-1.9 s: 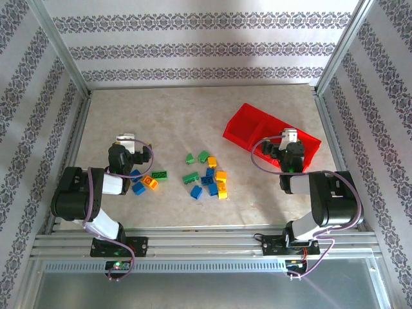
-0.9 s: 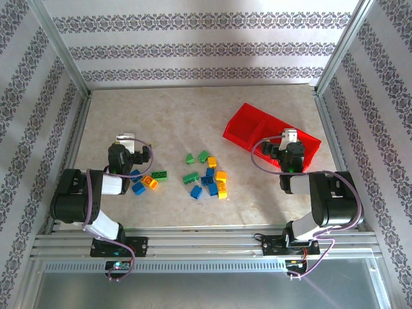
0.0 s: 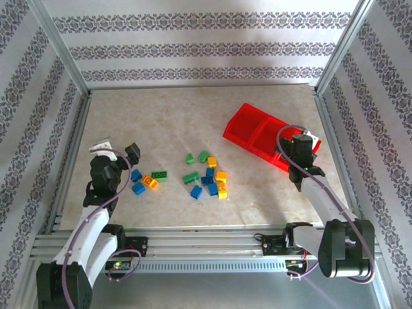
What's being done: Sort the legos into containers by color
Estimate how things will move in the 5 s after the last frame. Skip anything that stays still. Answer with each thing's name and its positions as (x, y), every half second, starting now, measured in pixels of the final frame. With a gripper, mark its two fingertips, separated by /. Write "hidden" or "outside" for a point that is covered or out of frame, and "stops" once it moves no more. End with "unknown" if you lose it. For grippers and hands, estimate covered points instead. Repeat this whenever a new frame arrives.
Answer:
red three-compartment tray: (272, 137) (272, 137) (263, 135) (244, 132) (227, 130) (218, 128) stops
robot's left gripper: (111, 150)/(132, 144) (111, 158)/(132, 150) (111, 161)/(131, 152) (110, 161)/(130, 152) (111, 162)/(131, 153) (112, 163)/(132, 154) (112, 166)/(133, 156) (112, 172)/(132, 162) (109, 174)/(128, 162) stops
robot's right gripper: (284, 143)/(304, 153) (276, 147)/(292, 156) (269, 145)/(277, 149) (253, 140)/(258, 141) (237, 135)/(243, 136) (229, 134)/(235, 135) (222, 135)/(235, 136) (221, 133)/(236, 135) (200, 181)/(215, 180) (191, 195)/(207, 193) (186, 195)/(200, 193)

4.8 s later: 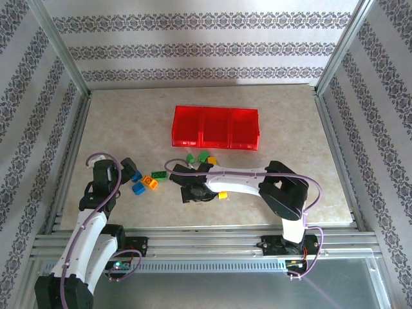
robot's left gripper: (109, 176)/(128, 163) (109, 176)/(128, 163) (109, 176)/(128, 164) (110, 175)/(129, 162) (111, 168)/(131, 157) (120, 166)/(142, 158) (125, 167)/(147, 161) (128, 167)/(152, 163) (132, 171)/(156, 168) (130, 173)/(153, 168) (127, 175)/(151, 169)
robot's right gripper: (189, 197)/(204, 195) (183, 194)/(196, 191) (187, 194)/(192, 193) (201, 160)/(207, 159) (240, 128)/(246, 128) (243, 123)/(248, 124) (241, 126)/(248, 126) (240, 126)/(249, 126) (237, 129)/(248, 129) (213, 166)/(225, 165) (205, 185)/(217, 183)

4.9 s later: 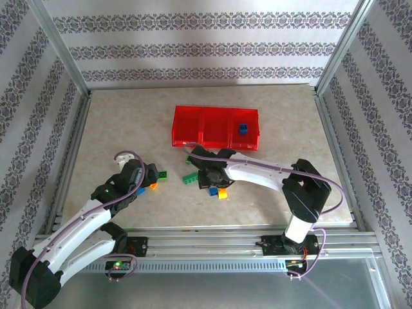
blue square brick: (213, 189) (212, 190) (210, 190) (209, 190) hidden hidden hidden hidden hidden (241, 137) hidden
robot's right gripper: (205, 183)/(217, 182) (205, 190)/(216, 188) (205, 193)/(215, 191) (205, 188)/(211, 187) (227, 144)/(233, 144) (238, 127)/(244, 128) (238, 130)/(246, 130) (236, 130)/(247, 130) (233, 147)/(246, 147) (220, 164)/(235, 165) (208, 159)/(221, 159)

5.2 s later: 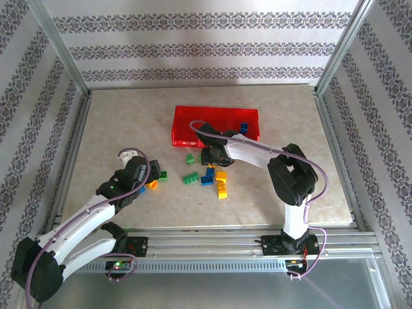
yellow square brick: (212, 162) (212, 162) (212, 161) hidden hidden (215, 135) (214, 136) hidden hidden (214, 137) (214, 137)
robot's left gripper: (130, 170)/(153, 164) (130, 170)/(153, 164) (130, 170)/(153, 164) (129, 169)/(153, 164) (129, 169)/(153, 164) (129, 169)/(153, 163) (129, 170)/(152, 164) (133, 174)/(156, 169) (139, 179)/(157, 174) (142, 180)/(157, 175) (143, 181)/(158, 176)
robot's right gripper: (208, 161)/(220, 161) (209, 163)/(218, 163) (210, 161)/(218, 161) (212, 161)/(218, 161) (212, 134)/(218, 134) (214, 133)/(221, 132) (211, 134)/(221, 133) (208, 133)/(224, 132) (216, 143)/(238, 143) stops

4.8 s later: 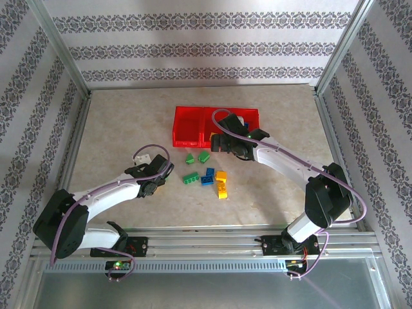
robot's left gripper: (142, 180)/(156, 176) (145, 181)/(160, 177) (148, 185)/(162, 181) (146, 188)/(156, 186) (146, 187)/(157, 184) (149, 183)/(156, 182) (163, 164)/(170, 163) (202, 133)/(209, 134) (212, 127)/(218, 128) (210, 126)/(220, 127) (205, 124)/(220, 126)
robot's right gripper: (218, 143)/(240, 145) (217, 143)/(240, 145) (218, 143)/(241, 145) (218, 144)/(241, 146) (218, 144)/(241, 146) (220, 147)/(243, 150) (234, 162)/(257, 167) (241, 168)/(264, 175) (239, 168)/(262, 175) stops

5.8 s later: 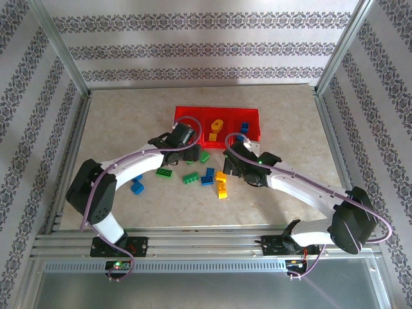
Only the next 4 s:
robot's left gripper: (177, 150)/(195, 152) (178, 157)/(194, 158) (177, 158)/(191, 158) (173, 157)/(185, 157) (175, 158)/(183, 158) (175, 158)/(182, 158) (184, 132)/(191, 131) stops

